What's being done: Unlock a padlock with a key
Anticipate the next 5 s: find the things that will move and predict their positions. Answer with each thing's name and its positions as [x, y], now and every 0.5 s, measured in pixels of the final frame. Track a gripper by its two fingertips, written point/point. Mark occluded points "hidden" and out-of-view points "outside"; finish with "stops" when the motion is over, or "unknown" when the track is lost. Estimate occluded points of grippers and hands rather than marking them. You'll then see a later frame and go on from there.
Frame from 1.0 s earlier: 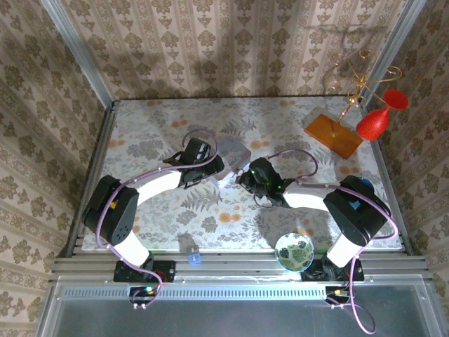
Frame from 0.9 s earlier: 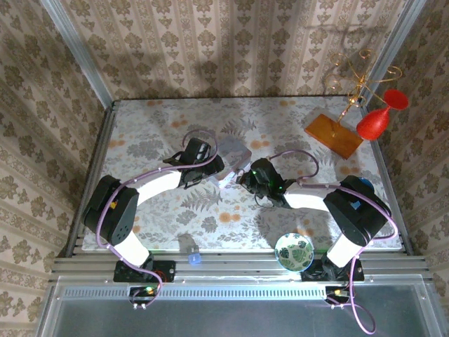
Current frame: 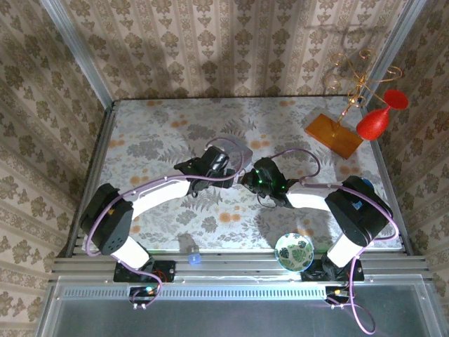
small black padlock with key: [241, 178] [243, 178] [246, 176] [243, 178] [247, 177] [250, 176] [250, 174] [250, 174] [250, 172] [250, 171] [250, 167]
robot's left gripper: [205, 168]/[230, 172] [209, 166]/[231, 175] [212, 167]/[229, 175] [211, 166]/[228, 174] [209, 171]/[226, 177] [209, 171]/[225, 178] [216, 152]/[239, 164] [222, 140]/[242, 153] [225, 141]/[242, 153] stops
robot's right gripper: [244, 176]/[245, 176] [245, 176]/[245, 176] [246, 173]/[246, 173] [244, 176]/[245, 176] [249, 176]/[249, 176] [253, 173]/[254, 173] [254, 171]/[254, 171] [253, 170]/[253, 170] [254, 169]/[255, 169] [254, 168]/[254, 168] [254, 165]/[255, 165]

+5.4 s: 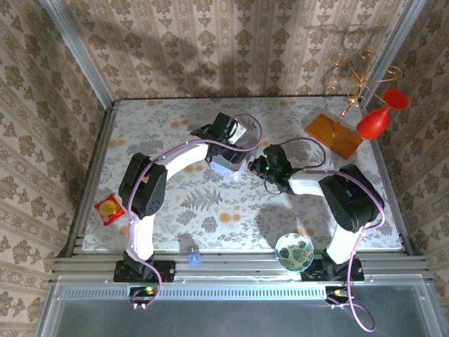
small black padlock with key: [250, 165] [254, 160] [257, 156] [262, 166] [266, 176] [264, 183] stops
robot's left gripper: [226, 140]/[242, 152] [226, 140]/[243, 152] [226, 140]/[243, 152] [226, 140]/[242, 152] [203, 139]/[221, 150] [181, 142]/[203, 151] [147, 153]/[175, 152] [125, 160]/[153, 151] [125, 173]/[151, 166] [132, 165]/[157, 163] [131, 158]/[155, 157]
robot's right gripper: [255, 161]/[255, 162] [257, 159]/[257, 159] [261, 153]/[261, 154] [265, 151]/[265, 152] [272, 173]/[273, 174] [264, 181]/[264, 181] [268, 183]/[275, 186] [282, 165]/[302, 171] [305, 165]/[331, 170] [320, 162]/[347, 168] [310, 161]/[335, 164]

